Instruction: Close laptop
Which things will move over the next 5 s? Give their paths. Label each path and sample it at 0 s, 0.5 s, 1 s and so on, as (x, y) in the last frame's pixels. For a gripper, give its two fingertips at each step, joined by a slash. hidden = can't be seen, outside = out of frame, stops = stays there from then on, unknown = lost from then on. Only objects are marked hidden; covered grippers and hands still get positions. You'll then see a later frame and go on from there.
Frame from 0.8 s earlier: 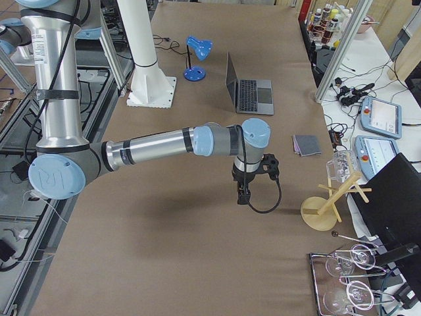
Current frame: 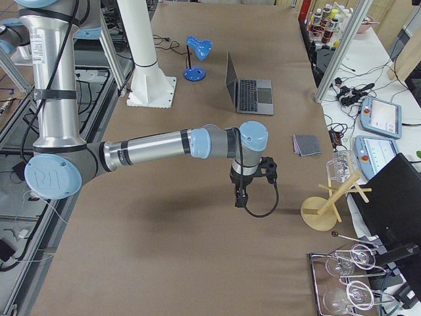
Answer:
robot's left gripper: outside outside outside outside outside/(233, 2) (231, 19)/(231, 19) (227, 33)/(227, 33) (223, 41)/(223, 41) (223, 47)/(223, 47) (224, 52)/(224, 52) (224, 55)/(224, 55)
robot's right gripper: (235, 184)/(238, 205) (234, 184)/(237, 205) (235, 181)/(238, 202) (237, 166)/(241, 186) (235, 128)/(237, 142) (228, 108)/(228, 108) (214, 89)/(214, 89) (212, 82)/(212, 82) (216, 81)/(216, 81) (218, 83)/(218, 83) (222, 83)/(222, 83)

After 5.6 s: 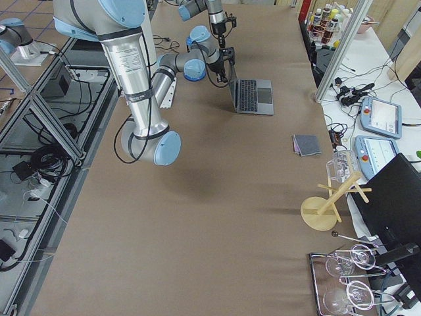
grey laptop: (249, 90) (250, 90) (252, 90) (253, 90) (254, 92) (254, 95) stops
robot's left gripper: (226, 56)/(226, 56) (231, 56)/(231, 56) (241, 56)/(241, 56) (252, 62)/(252, 62) (263, 68)/(263, 68) (267, 77)/(267, 77) (266, 81)/(266, 81) (270, 67)/(270, 67) (262, 31)/(262, 31) (248, 3)/(248, 3) outside
robot's right gripper: (226, 82)/(226, 82) (233, 81)/(233, 81) (247, 81)/(247, 81) (259, 84)/(259, 84) (268, 90)/(268, 90) (269, 100)/(269, 100) (269, 103)/(269, 103) (277, 97)/(277, 97) (274, 117)/(274, 117) (252, 171)/(252, 171) (232, 202)/(233, 203)

